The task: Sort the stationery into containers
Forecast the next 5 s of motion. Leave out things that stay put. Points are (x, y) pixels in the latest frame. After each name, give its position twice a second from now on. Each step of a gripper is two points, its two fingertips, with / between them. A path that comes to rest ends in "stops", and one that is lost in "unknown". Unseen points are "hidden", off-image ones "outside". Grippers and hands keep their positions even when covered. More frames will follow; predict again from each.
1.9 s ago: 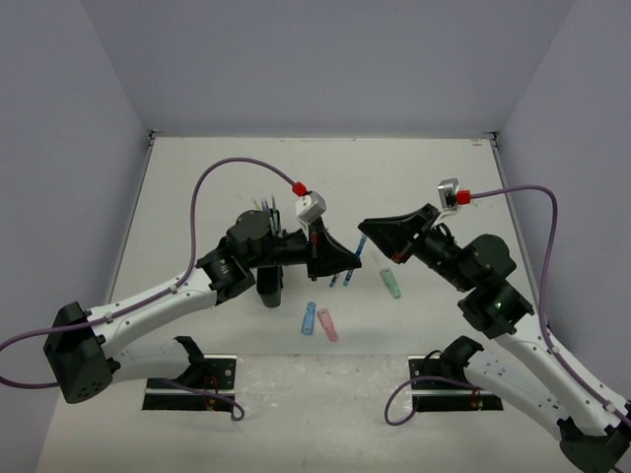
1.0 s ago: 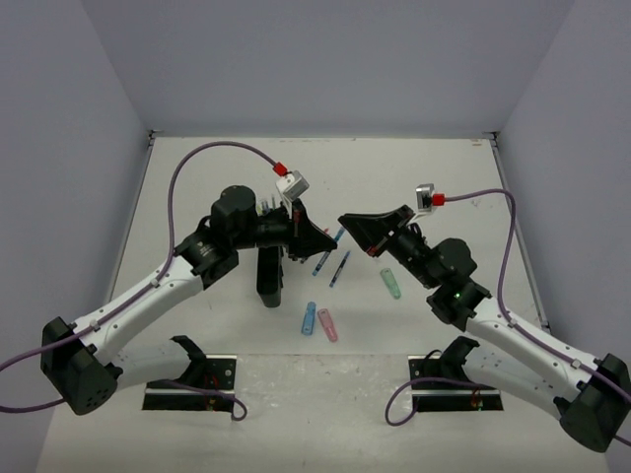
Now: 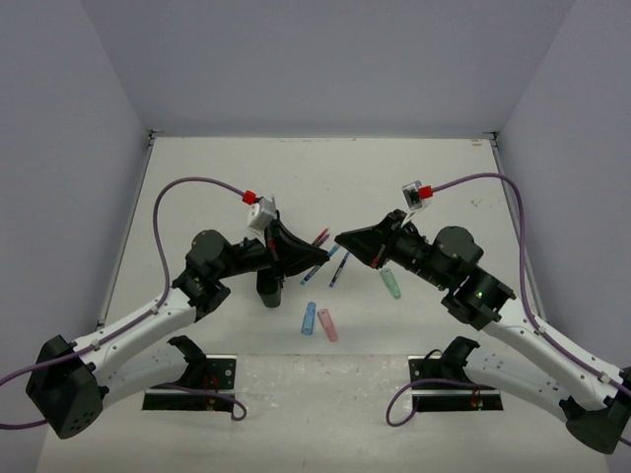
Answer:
light blue pen: (322, 261) (329, 260) (335, 259) (334, 253) (328, 241) (285, 206) (250, 221) (252, 232) (257, 244) (262, 246) (268, 225)
robot's left gripper: (327, 254)/(327, 254) (332, 252)/(334, 261) (345, 267)/(345, 267) (340, 265)/(340, 266) (340, 251)/(340, 251) (295, 210)/(296, 210) (250, 221)/(251, 221) (259, 228)/(260, 228) (273, 241)/(274, 241) (264, 259)/(265, 258) (259, 259)/(272, 257)
robot's right gripper: (339, 236)/(340, 235) (346, 232)/(348, 231) (347, 230)/(349, 229) (333, 228)/(335, 228) (327, 217)/(333, 214) (352, 209)/(379, 205) (367, 236)/(393, 230) (366, 243)/(392, 237) (366, 244)/(392, 237) (365, 246)/(391, 240) (359, 248)/(385, 242)

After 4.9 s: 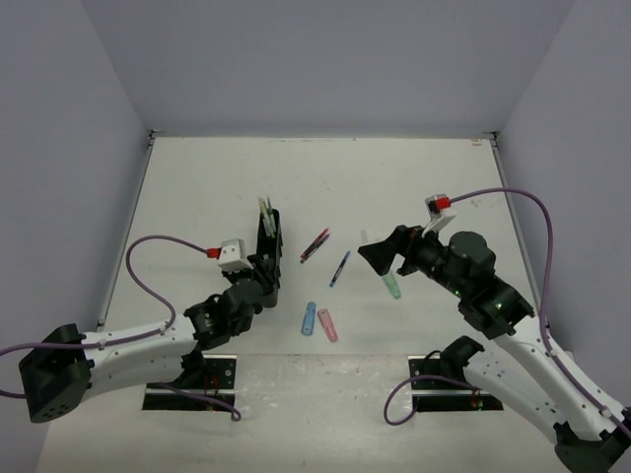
dark blue pen: (339, 268) (339, 268) (339, 268) hidden hidden hidden (339, 268) (338, 266) (334, 271) (350, 270) (352, 275)
clear pen cap: hidden (377, 257) (377, 257) (377, 257) (377, 257) (377, 257) (391, 236) (397, 236) (387, 239) (378, 240) (375, 235)
robot's left gripper: (259, 260)/(270, 258) (257, 252)/(283, 249) (246, 256)/(281, 254) (287, 258)/(321, 268) (296, 256)/(330, 269) (309, 261)/(340, 277) (338, 263)/(353, 273) (336, 263)/(344, 267) (342, 264)/(342, 264) (354, 266)/(354, 266) (352, 273)/(352, 273)
robot's right gripper: (361, 247)/(387, 241) (351, 248)/(381, 245) (375, 242)/(389, 241) (375, 257)/(387, 255) (371, 258)/(379, 256) (374, 258)/(374, 258) (396, 225)/(397, 225) (399, 238)/(400, 238) (393, 238)/(394, 238) (380, 237)/(380, 236) (375, 233)/(376, 232)

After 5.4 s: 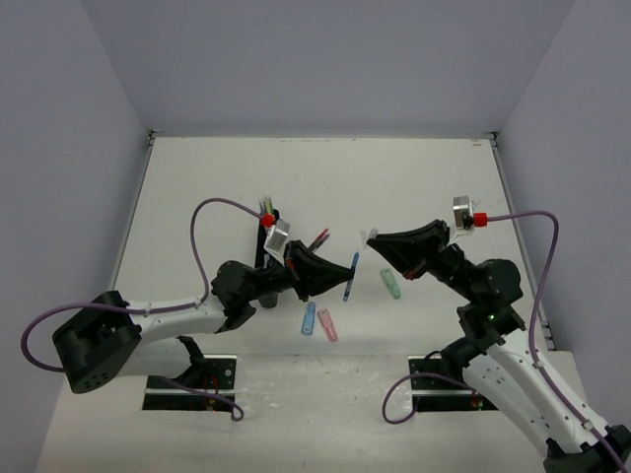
dark blue pen: (351, 275) (353, 275) (356, 276) (358, 276) (358, 277) (358, 277) (358, 278) (358, 277) (359, 275) (359, 273) (360, 264)
robot's right gripper: (370, 238)/(370, 237) (363, 239)/(364, 239) (371, 234)/(372, 233) (363, 239)/(364, 238) (362, 242)/(363, 241) (368, 240)/(368, 239) (368, 241)/(368, 240) (367, 245)/(368, 244) (367, 246)/(367, 245) stops

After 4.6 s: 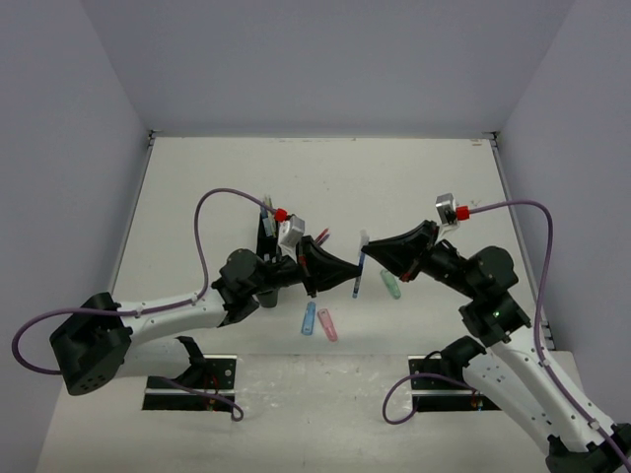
clear pen cap: (364, 245) (363, 234) (364, 234) (368, 233) (369, 233) (371, 237) stops
robot's left gripper: (359, 269)/(359, 269) (360, 258)/(360, 258) (361, 260)/(361, 260) (364, 260)/(364, 260) (370, 263)/(371, 265) (371, 265)/(371, 267) (371, 269)/(371, 271) (372, 268)/(372, 270) (373, 268)/(373, 269) (370, 266)/(370, 268) (363, 246)/(363, 247)
robot's right gripper: (364, 246)/(364, 245) (362, 254)/(365, 248) (362, 256)/(364, 250) (360, 252)/(360, 251) (361, 251)/(361, 249) (363, 253)/(370, 237) (367, 230)/(375, 219) (367, 237)/(372, 229) (366, 239)/(367, 237) (363, 243)/(364, 241) (359, 243)/(360, 241)

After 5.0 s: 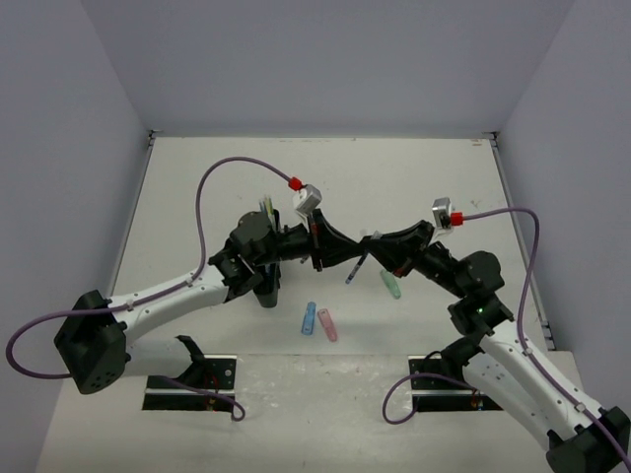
dark blue pen: (360, 262) (359, 305) hidden hidden hidden hidden hidden hidden hidden (351, 286) (352, 286)
clear pen cap: (375, 239) (380, 252) (403, 248) (425, 244) (427, 248) (428, 250) (428, 248) (403, 242) (378, 237) (364, 235) (361, 238)
robot's left gripper: (363, 246)/(363, 246) (342, 260)/(342, 260) (343, 266)/(354, 273) (354, 326)/(363, 349) (360, 335)/(362, 342) (366, 336)/(366, 336) (355, 290)/(355, 290) (336, 277)/(336, 277) (340, 284)/(340, 284) (352, 290)/(352, 290) (352, 289)/(352, 289)
robot's right gripper: (359, 243)/(360, 241) (363, 244)/(364, 242) (377, 248)/(379, 247) (413, 246)/(416, 245) (416, 251)/(418, 251) (417, 252)/(419, 251) (417, 247)/(419, 246) (379, 244)/(379, 241) (356, 237)/(356, 234) (347, 242)/(348, 240) (346, 248)/(347, 246)

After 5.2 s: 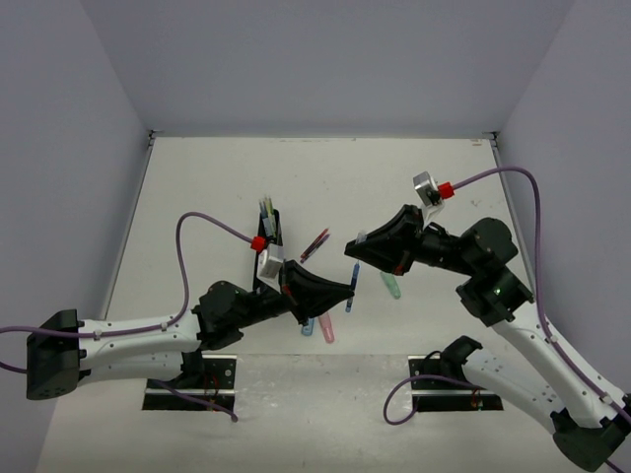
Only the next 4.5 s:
dark blue pen: (352, 286) (353, 285) (355, 280) (356, 275) (358, 270) stops
robot's left gripper: (352, 289)/(352, 289) (352, 288)/(352, 288) (353, 285)/(353, 286) (355, 281)/(355, 281) (357, 275)/(357, 275) (356, 271)/(356, 272) (355, 269)/(356, 270) (368, 275)/(369, 276) stops
robot's right gripper: (347, 248)/(347, 246) (349, 250)/(349, 248) (349, 251)/(349, 248) (351, 253)/(351, 251) (347, 261)/(350, 248) (347, 260)/(349, 252) (348, 259)/(348, 257) (348, 256)/(348, 253) (349, 262)/(354, 243) (371, 243)/(382, 219)

